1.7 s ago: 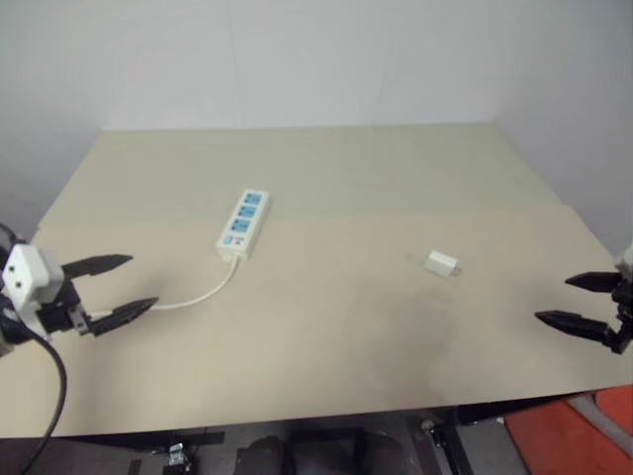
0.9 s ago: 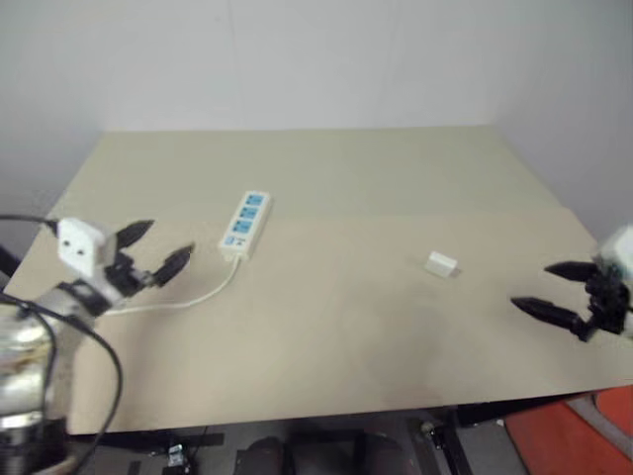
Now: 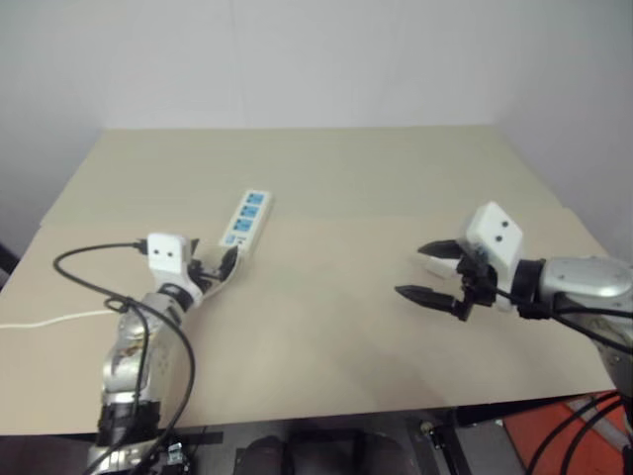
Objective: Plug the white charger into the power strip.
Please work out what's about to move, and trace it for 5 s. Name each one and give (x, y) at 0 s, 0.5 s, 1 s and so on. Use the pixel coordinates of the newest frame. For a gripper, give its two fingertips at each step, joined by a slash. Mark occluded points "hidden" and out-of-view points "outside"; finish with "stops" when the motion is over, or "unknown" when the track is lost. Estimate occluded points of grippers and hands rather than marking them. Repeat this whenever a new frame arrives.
white power strip with blue sockets: (245, 225) (245, 225) (246, 224) (247, 223) (250, 223) (261, 227) (304, 255) (349, 292) stops
left gripper: (199, 238)/(238, 244) (208, 238)/(247, 241) (217, 239)/(255, 240) (221, 240)/(256, 242) (223, 241)/(257, 243) (232, 242)/(263, 248) (273, 257)/(297, 277) (310, 285)/(326, 316) stops
right gripper: (416, 250)/(394, 288) (418, 250)/(394, 288) (421, 252)/(396, 289) (422, 253)/(397, 290) (424, 253)/(398, 290) (426, 254)/(399, 289) (436, 255)/(409, 293) (475, 256)/(450, 294) (456, 239)/(438, 272) (441, 239)/(427, 267) (438, 247)/(424, 274)

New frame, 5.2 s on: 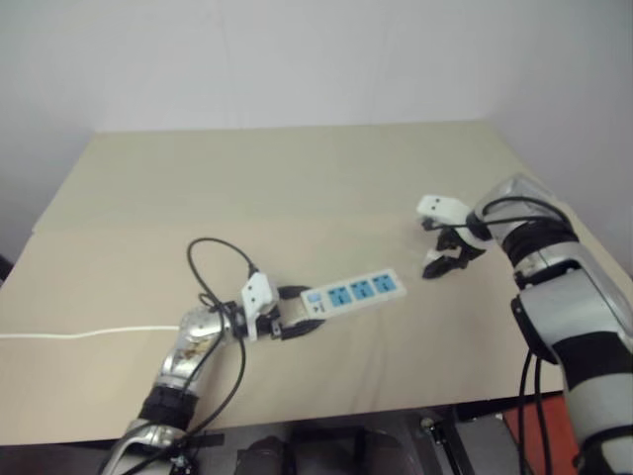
white power strip with blue sockets: (351, 296) (350, 296) (350, 299) (352, 309) (353, 319) (353, 328) (353, 328) (353, 328) (350, 326) stops
white charger: (442, 264) (439, 262) (427, 239) (388, 232) (350, 270) (323, 300) (329, 302) (338, 307) stops
left gripper: (312, 288)/(325, 320) (311, 288)/(324, 320) (310, 290)/(324, 322) (310, 298)/(323, 333) (310, 305)/(322, 342) (310, 311)/(320, 349) (311, 311)/(320, 349) (311, 311)/(320, 349) (308, 310)/(318, 348) stops
right gripper: (436, 250)/(422, 277) (434, 251)/(423, 264) (424, 224)/(414, 242) (391, 214)/(383, 235) (354, 253)/(348, 273) (327, 284)/(322, 302) (334, 285)/(329, 304) (342, 290)/(338, 308) (341, 291)/(337, 309) (335, 291)/(332, 311) (342, 284)/(342, 312)

